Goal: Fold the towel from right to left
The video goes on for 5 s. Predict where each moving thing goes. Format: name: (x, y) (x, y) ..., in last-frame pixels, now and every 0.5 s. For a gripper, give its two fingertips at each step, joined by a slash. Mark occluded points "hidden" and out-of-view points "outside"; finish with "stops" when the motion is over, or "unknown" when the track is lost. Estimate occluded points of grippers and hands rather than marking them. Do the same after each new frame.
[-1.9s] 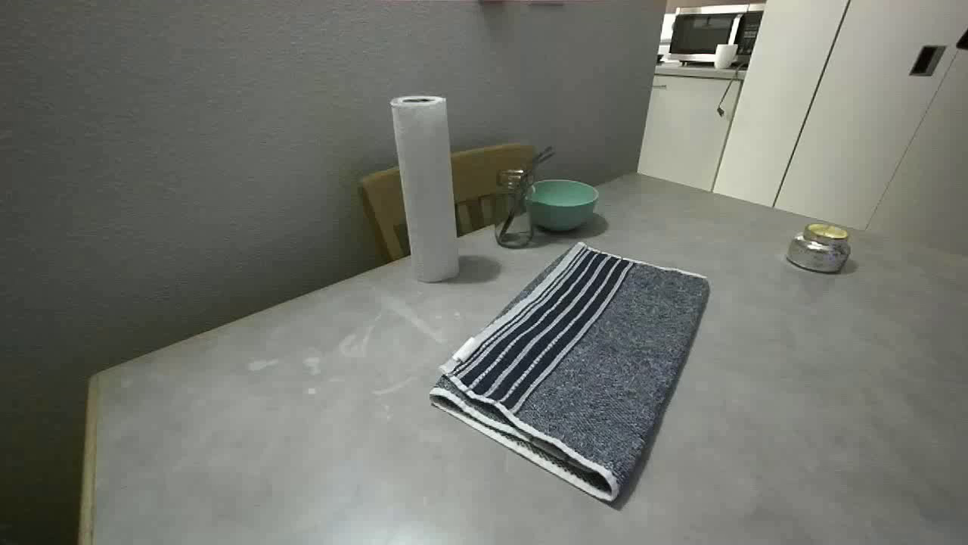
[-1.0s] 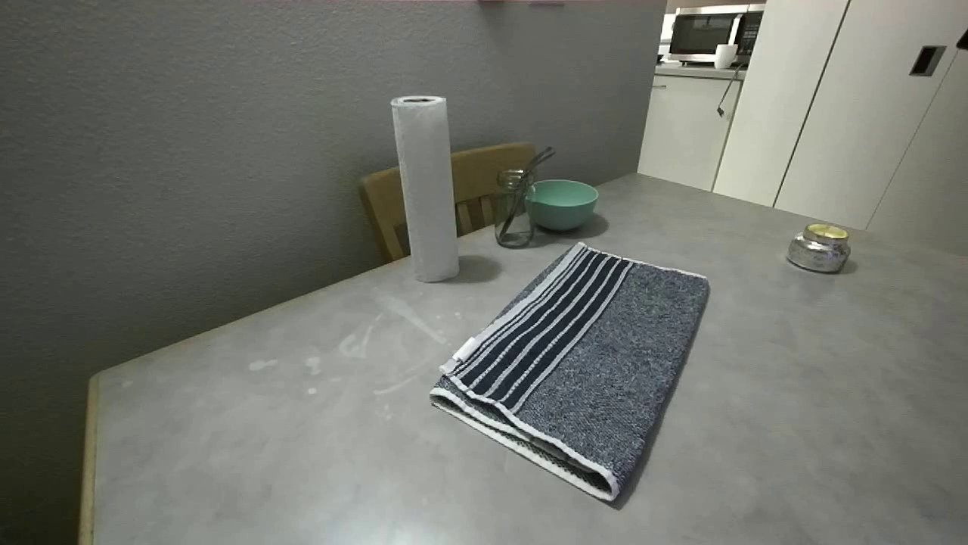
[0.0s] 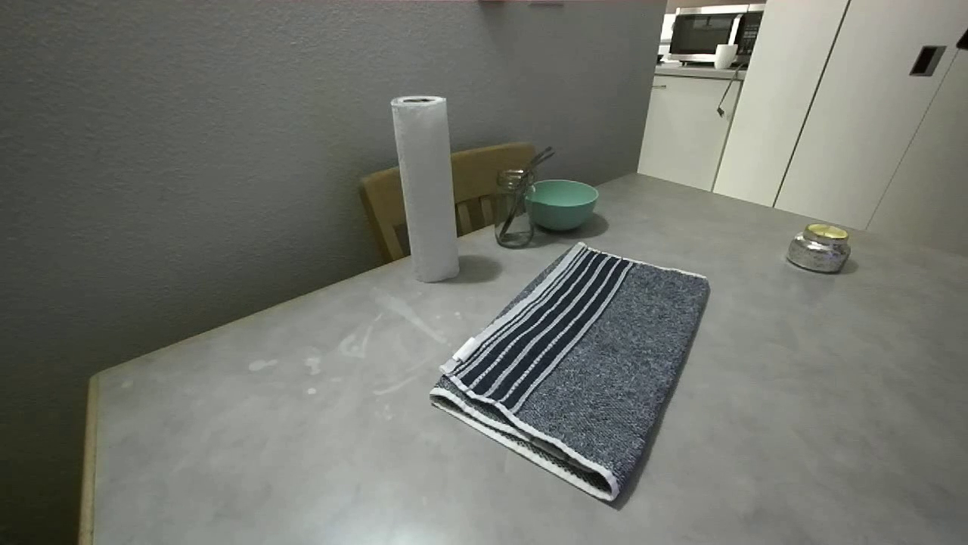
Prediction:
gripper: outside outside outside outside outside/(966, 55) (907, 126)/(896, 117) (873, 143)/(860, 136) (825, 137)/(805, 143) (765, 150)/(749, 160) (750, 155)/(735, 166) (728, 175)/(719, 192)

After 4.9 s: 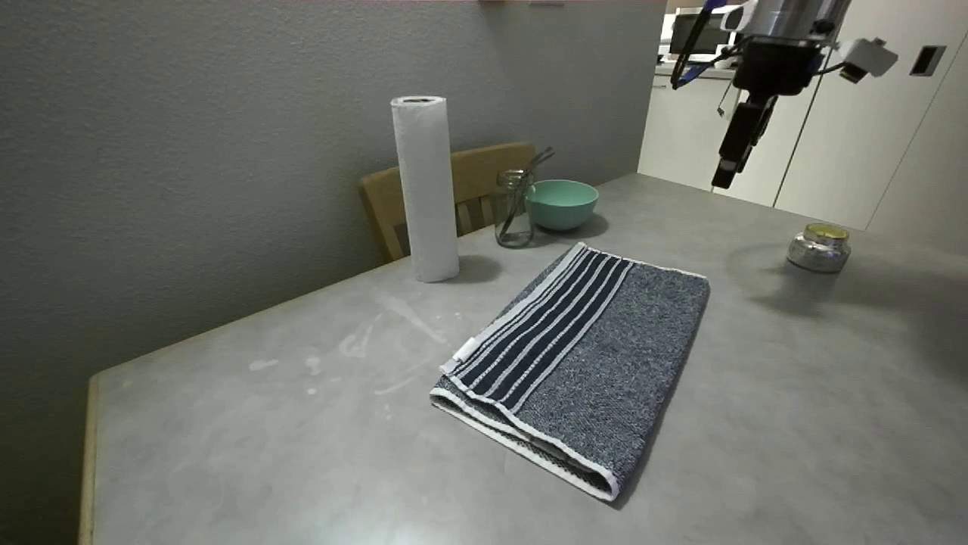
gripper: (733, 171)/(722, 186) (695, 194)/(694, 212) (691, 189)/(694, 210) (649, 220)/(662, 246) (632, 250)/(648, 276) (629, 258)/(643, 281) (629, 258)/(637, 276) (629, 259)/(635, 273) (625, 261)/(632, 273) (622, 265)/(626, 272) (620, 271)/(621, 272)

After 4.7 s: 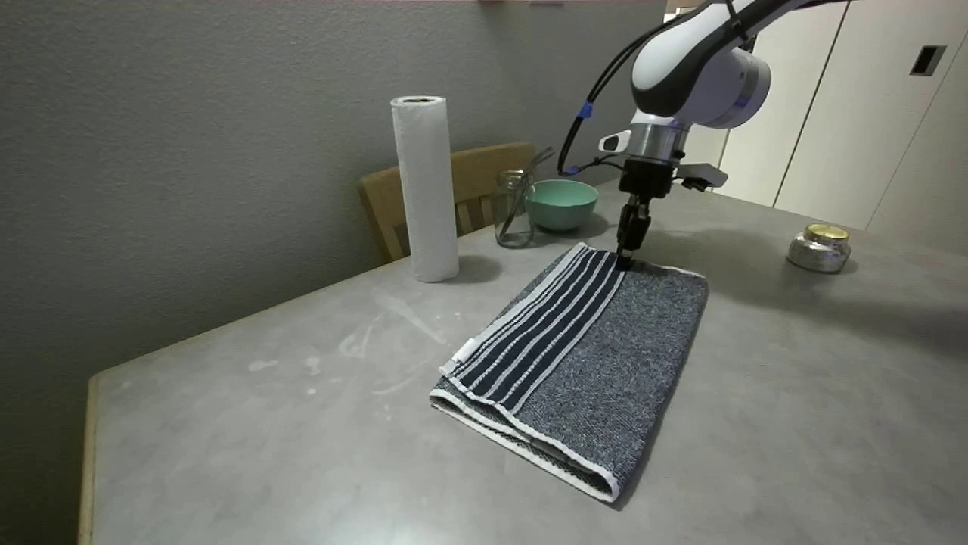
blue striped towel: (584, 357) (593, 346) (601, 335) (593, 327) (572, 321) (565, 321) (558, 324) (551, 334) (552, 354) (553, 373) (547, 393)
gripper: (621, 267)/(623, 271) (621, 271)/(622, 272) (654, 260)/(654, 260) (629, 219)/(628, 220) (580, 217)/(580, 218) (565, 212)/(566, 213) (554, 213)/(555, 214) (542, 228)/(543, 230) (551, 278)/(552, 280) (554, 315)/(556, 317) (555, 315)/(557, 317)

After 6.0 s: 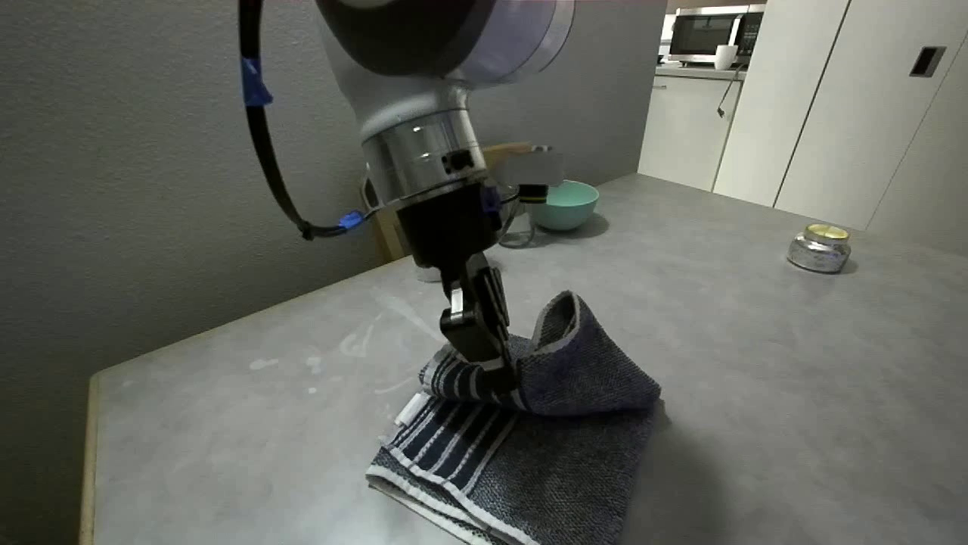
blue striped towel: (526, 433) (515, 441) (514, 442) (514, 442) (517, 443) (523, 445) (523, 445) (522, 445) (503, 452) (484, 457) (459, 455)
gripper: (507, 381)/(506, 386) (460, 402)/(456, 425) (461, 369)/(472, 404) (490, 340)/(530, 361) (504, 347)/(543, 369) (527, 358)/(569, 379) (543, 360)/(587, 381) (544, 372)/(572, 388) (551, 385)/(555, 387) (511, 402)/(514, 406) (483, 407)/(485, 411)

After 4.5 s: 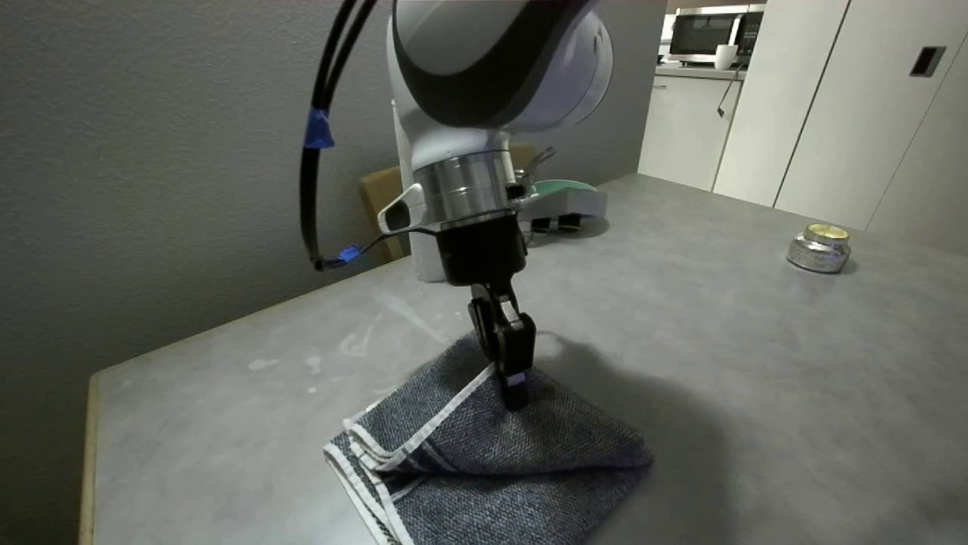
blue striped towel: (486, 457) (461, 455) (436, 453) (413, 451) stops
gripper: (515, 401)/(517, 404) (484, 409)/(486, 413) (458, 382)/(460, 385) (428, 380)/(430, 382) (432, 411)/(443, 419) (440, 426)/(477, 443) (476, 388)/(520, 406) (475, 345)/(507, 370) (480, 352)/(483, 378) (455, 360)/(453, 364) (446, 398)/(445, 398)

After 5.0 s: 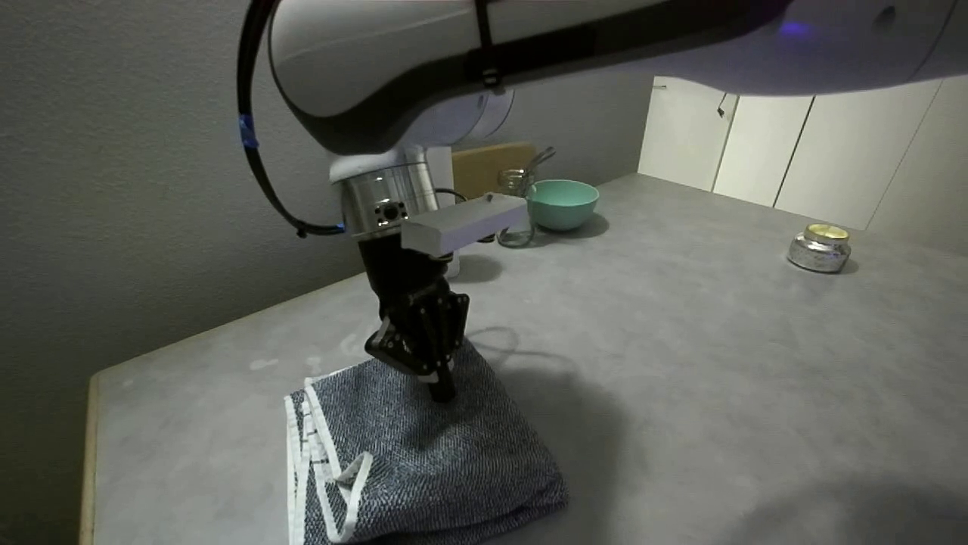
blue striped towel: (417, 450) (446, 450) (475, 450) (501, 449) (513, 447) (509, 447) (490, 450) (489, 448) (522, 439) (546, 432) (548, 431)
gripper: (446, 398)/(445, 398) (441, 416)/(441, 416) (466, 424)/(465, 425) (535, 400)/(535, 401) (568, 362)/(568, 363) (546, 384)/(545, 385) (477, 430)/(477, 430) (425, 451)/(424, 452) (472, 455)/(471, 455) (534, 396)/(533, 397) (553, 371)/(553, 371)

